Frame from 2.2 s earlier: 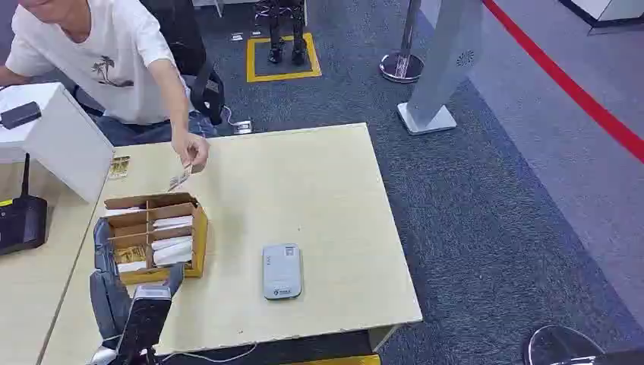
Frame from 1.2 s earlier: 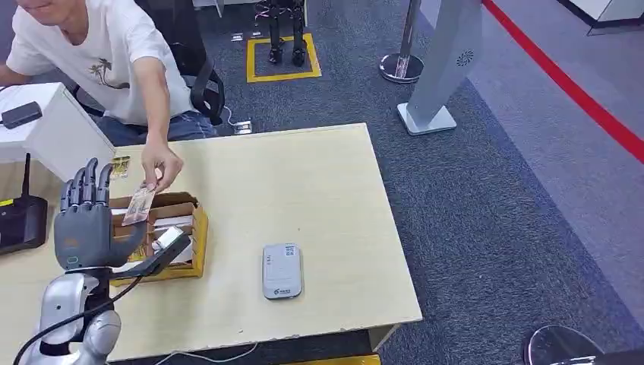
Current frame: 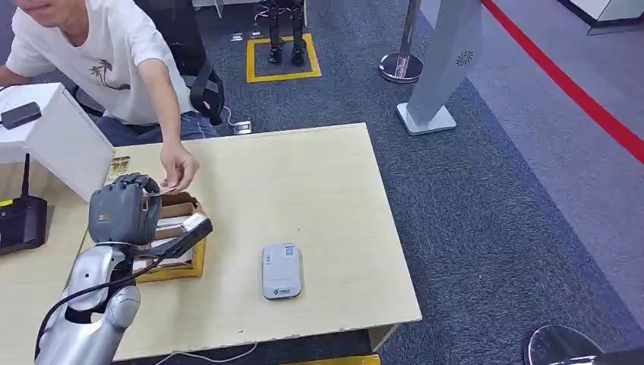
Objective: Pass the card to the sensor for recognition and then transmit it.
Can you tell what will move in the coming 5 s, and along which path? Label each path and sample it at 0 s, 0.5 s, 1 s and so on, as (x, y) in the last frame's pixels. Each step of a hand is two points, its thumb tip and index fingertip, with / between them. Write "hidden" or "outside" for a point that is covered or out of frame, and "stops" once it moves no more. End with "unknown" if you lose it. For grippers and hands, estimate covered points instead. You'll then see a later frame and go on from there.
gold printed card: (159, 194) (156, 188) (192, 193) (238, 215) (248, 230) (251, 259) (239, 230) (254, 224) (285, 240) (289, 252) (283, 262)
left robot hand: (157, 198)/(157, 190) (156, 190)/(154, 182) (195, 195)/(195, 187) (240, 218)/(243, 210) (251, 233)/(253, 224) (250, 262)/(252, 253) (242, 233)/(243, 225) (257, 227)/(257, 219) (286, 243)/(288, 235) (289, 256)/(292, 247) (283, 264)/(285, 256)
human hand on the right: (170, 185)/(174, 191) (126, 140)/(130, 145) (116, 159)/(113, 174) stops

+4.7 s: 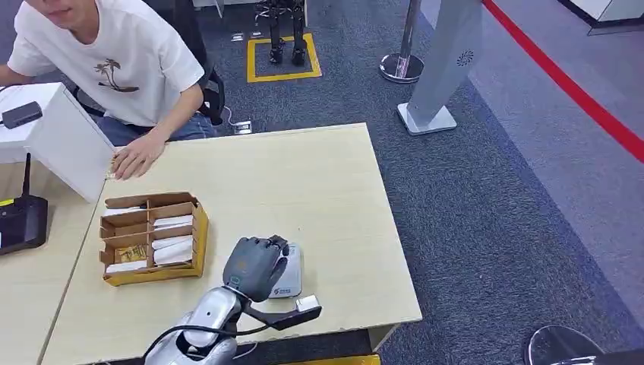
gold printed card: (285, 256) (282, 265) (287, 272) (292, 278) (214, 224) (109, 173) (66, 158) (68, 144) (77, 128) (115, 158) hidden
left robot hand: (284, 260)/(287, 251) (282, 267)/(284, 259) (287, 274)/(289, 266) (292, 281)/(295, 273) (213, 229)/(212, 221) (106, 179)/(100, 171) (64, 164)/(58, 156) (74, 165)/(55, 144) (93, 167)/(56, 131) (136, 162)/(87, 113) (151, 203)/(149, 135)
human hand on the right: (116, 154)/(112, 172) (116, 154)/(112, 172) (116, 154)/(112, 172) (116, 154)/(112, 172) (116, 154)/(112, 172) (108, 151)/(125, 171) (74, 150)/(80, 162) (78, 139)/(78, 151) (93, 124)/(91, 140) (119, 147)/(128, 151) (121, 153)/(118, 169)

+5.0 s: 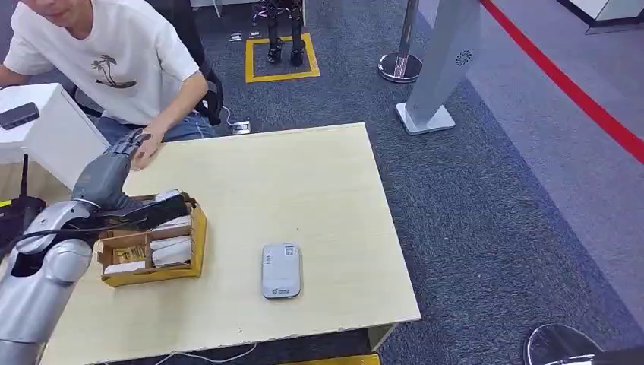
left robot hand: (151, 203)/(149, 135) (140, 235)/(136, 171) (146, 256)/(138, 191) (162, 278)/(141, 217) (156, 297)/(135, 237) (152, 304)/(133, 244) (157, 297)/(140, 238) (160, 292)/(143, 235) (164, 291)/(148, 233) (167, 292)/(153, 232) (168, 293)/(156, 233)

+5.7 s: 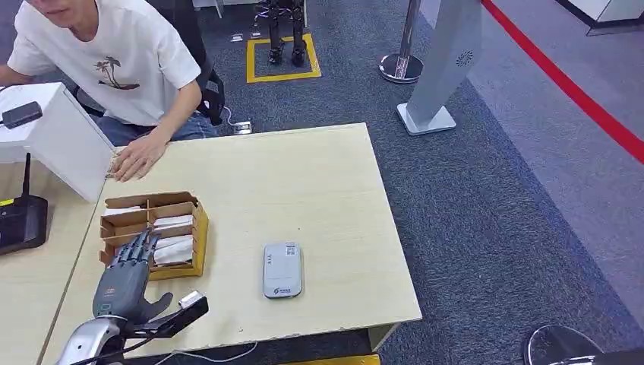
left robot hand: (169, 294)/(159, 235) (158, 295)/(145, 237) (157, 285)/(142, 227) (158, 275)/(141, 219) (163, 275)/(145, 218) (167, 278)/(150, 218) (171, 283)/(156, 224) (169, 283)/(157, 228) (168, 283)/(157, 233) (165, 281)/(158, 243) (154, 274)/(155, 266)

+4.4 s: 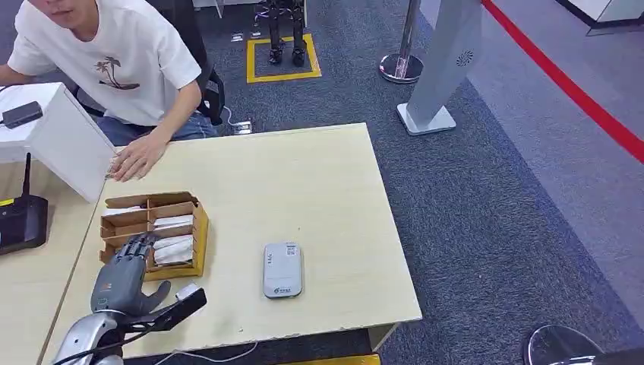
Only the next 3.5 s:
gold printed card: (121, 165) (121, 165) (121, 165) (121, 165) (121, 165) (120, 162) (65, 198) (68, 182)
gold printed card: hidden (132, 257) (136, 253) (140, 250) (144, 246) (98, 225) (60, 205) (63, 187)
left robot hand: (167, 282)/(158, 237) (156, 275)/(157, 267) (147, 267)/(148, 259) (138, 259)/(140, 250) (129, 251)/(131, 242) (79, 230)/(82, 222) (46, 209)/(47, 200) (57, 199)/(47, 182)
human hand on the right: (115, 157)/(109, 173) (115, 157)/(109, 173) (115, 157)/(109, 173) (115, 157)/(109, 173) (115, 156)/(109, 173) (110, 153)/(119, 168) (71, 196)/(85, 201) (79, 179)/(87, 187)

